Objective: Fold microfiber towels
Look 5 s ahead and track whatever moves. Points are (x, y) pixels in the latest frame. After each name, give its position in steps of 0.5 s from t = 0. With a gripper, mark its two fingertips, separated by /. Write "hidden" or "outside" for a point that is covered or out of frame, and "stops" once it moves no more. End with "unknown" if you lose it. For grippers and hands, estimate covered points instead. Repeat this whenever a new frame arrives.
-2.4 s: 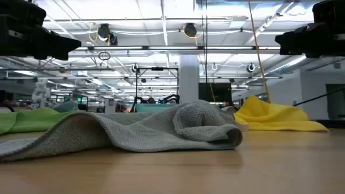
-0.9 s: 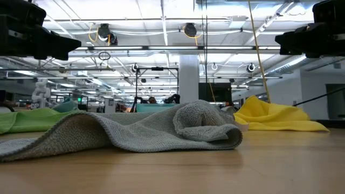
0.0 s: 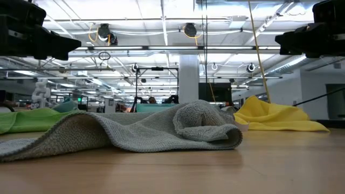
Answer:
robot's left gripper: (81, 46)/(79, 45) (81, 46)/(79, 45) (81, 46)/(79, 45) (81, 46)/(79, 45) (81, 44)/(79, 44) (81, 44)/(79, 43) (81, 42)/(79, 42) (81, 44)/(79, 44) (81, 42)/(79, 40) (65, 3)/(63, 0) outside
robot's right gripper: (276, 48)/(276, 48) (276, 48)/(276, 48) (276, 48)/(276, 48) (276, 48)/(276, 48) (275, 40)/(275, 40) (272, 29)/(271, 29) (258, 11)/(258, 11) outside (225, 20)/(225, 20) stops

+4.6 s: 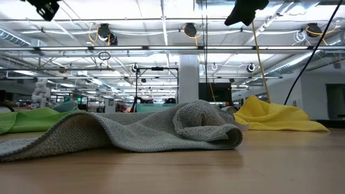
gray microfiber towel: (135, 131) (135, 131) (135, 131) (135, 131) (135, 131) (135, 131) (140, 130) (154, 125) (167, 120) (178, 112) (183, 109)
robot's left gripper: outside outside (100, 33)/(98, 31) (128, 53)/(121, 49) (175, 65)/(171, 61) (186, 105)/(185, 106) (179, 117)/(179, 116) (191, 74)/(193, 64) (151, 141)/(146, 148) (131, 117)/(127, 127) (137, 100)/(135, 92)
robot's right gripper: (225, 23)/(225, 23) (226, 24)/(226, 24) (240, 57)/(239, 59) (238, 99)/(235, 99) (233, 125)/(231, 121) (229, 137)/(228, 132) (238, 123)/(238, 123) (238, 83)/(238, 83) (242, 45)/(242, 45) (247, 42)/(247, 42) (247, 46)/(247, 46)

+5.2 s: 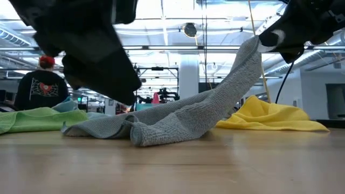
robot's left gripper: (133, 102)/(137, 88) (112, 118)/(119, 100) (119, 118)/(131, 100) (137, 148)/(153, 132) (137, 144)/(148, 132) (146, 126)/(156, 114) (133, 138)/(150, 121) (145, 131)/(163, 116) (163, 82)/(167, 54) (157, 107)/(166, 93) (149, 104)/(146, 115)

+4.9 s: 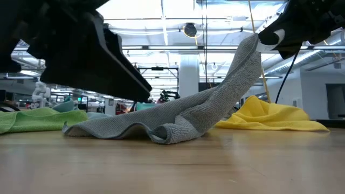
robot's left gripper: (150, 92)/(147, 100) (161, 122)/(162, 137) (164, 115)/(164, 116) (159, 116)/(159, 116) (158, 93)/(161, 103) (164, 124)/(172, 117) (137, 71)/(139, 56) (129, 114)/(147, 72) (125, 129)/(152, 93) (137, 140)/(167, 102) (146, 146)/(176, 110)
robot's right gripper: (246, 44)/(246, 44) (246, 44)/(246, 45) (246, 44)/(246, 45) (244, 38)/(244, 39) (243, 31)/(243, 32) stops

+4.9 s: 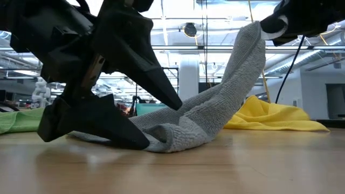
gray microfiber towel: (188, 109) (189, 109) (188, 110) (188, 110) (189, 110) (189, 111) (190, 111) (190, 111) (190, 111) (187, 107) (184, 88)
robot's left gripper: (146, 147)/(176, 109) (159, 134)/(172, 119) (148, 140)/(160, 126) (139, 149)/(162, 120) (149, 136)/(160, 119) (156, 126)/(163, 114) (163, 147)/(184, 118) (157, 153)/(177, 126) (161, 149)/(167, 141) (158, 117)/(158, 117) outside
robot's right gripper: (244, 33)/(244, 34) (244, 33)/(244, 33) (244, 33)/(244, 33) (244, 33)/(244, 33) (244, 33)/(244, 33) (244, 33)/(244, 33) (244, 33)/(244, 33) (244, 33)/(244, 33) (244, 33)/(244, 33) (239, 17)/(239, 17) outside

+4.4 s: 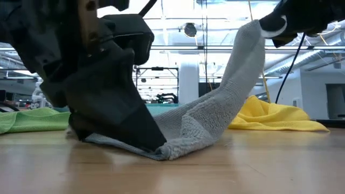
gray microfiber towel: (188, 111) (185, 92) (181, 73) (178, 54) (164, 32) (229, 11) (160, 101) (162, 105) (162, 110) stops
robot's left gripper: (159, 146)/(159, 145) outside outside outside outside outside (104, 69)/(104, 69) (106, 69)/(106, 69) (105, 82)/(105, 82) (100, 89)/(100, 89) (101, 89)/(101, 89)
robot's right gripper: (243, 29)/(242, 29) outside outside outside outside outside (199, 66)/(199, 66) (209, 83)/(209, 83) (218, 95)/(218, 95) (221, 110)/(221, 110) (219, 101)/(219, 101)

